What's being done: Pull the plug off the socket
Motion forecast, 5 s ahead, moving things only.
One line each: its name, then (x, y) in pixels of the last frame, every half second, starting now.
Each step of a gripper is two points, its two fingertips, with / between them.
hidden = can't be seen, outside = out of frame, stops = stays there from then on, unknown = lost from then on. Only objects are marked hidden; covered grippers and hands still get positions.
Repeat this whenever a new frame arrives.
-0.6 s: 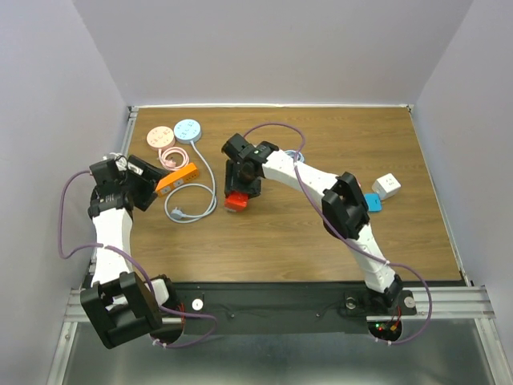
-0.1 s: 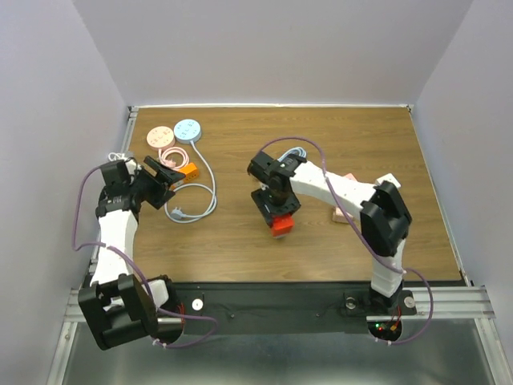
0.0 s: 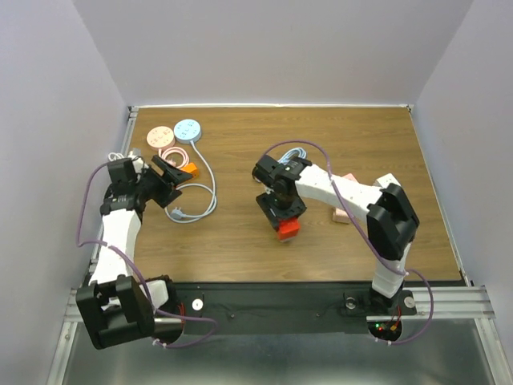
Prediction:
red cube plug: (288, 228) (293, 232) (298, 236) (302, 239) (302, 239) (320, 226) (337, 214) (359, 205) stops
robot's left gripper: (181, 191)/(191, 175) (236, 192)/(244, 185) (288, 209)/(288, 209) (297, 220)/(297, 220) (297, 226)/(297, 226) (299, 227)/(299, 227) (300, 229)/(300, 229) (298, 224)/(298, 224) (309, 189)/(309, 189) (288, 172)/(306, 168) (271, 180)/(287, 180)
robot's right gripper: (278, 228)/(295, 218) (286, 232)/(312, 221) (291, 214)/(321, 212) (295, 226)/(323, 223) (288, 238)/(311, 233) (292, 235)/(310, 230) (288, 205)/(308, 202) (355, 196)/(374, 202) (364, 198)/(381, 206) (362, 171)/(389, 185) (355, 182)/(382, 195)

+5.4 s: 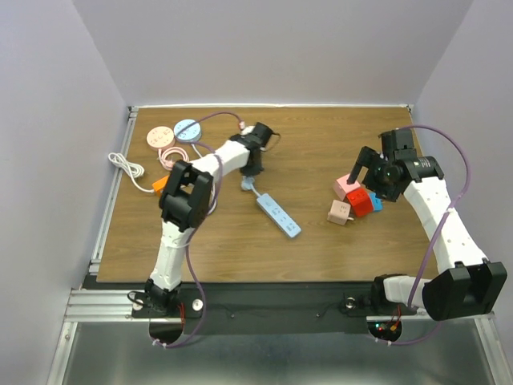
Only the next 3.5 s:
light blue power strip: (278, 215) (232, 192) (232, 192) (232, 192) (232, 192) (226, 201) (218, 211) (212, 217)
orange power strip: (176, 179) (159, 180) (155, 183) hidden (155, 183) hidden hidden hidden
robot's left gripper: (248, 175)/(251, 175) (188, 168)/(191, 167) (208, 155)/(223, 150) (266, 166)/(266, 166) (257, 183)/(257, 183) (235, 222)/(235, 222) (219, 194)/(229, 190) (212, 148)/(238, 138)
robot's right gripper: (351, 181)/(378, 194) (348, 182)/(374, 194) (345, 182)/(371, 194) (344, 185)/(370, 197) (343, 186)/(369, 197) (342, 190)/(368, 201) (335, 190)/(360, 200) (323, 179)/(347, 187)

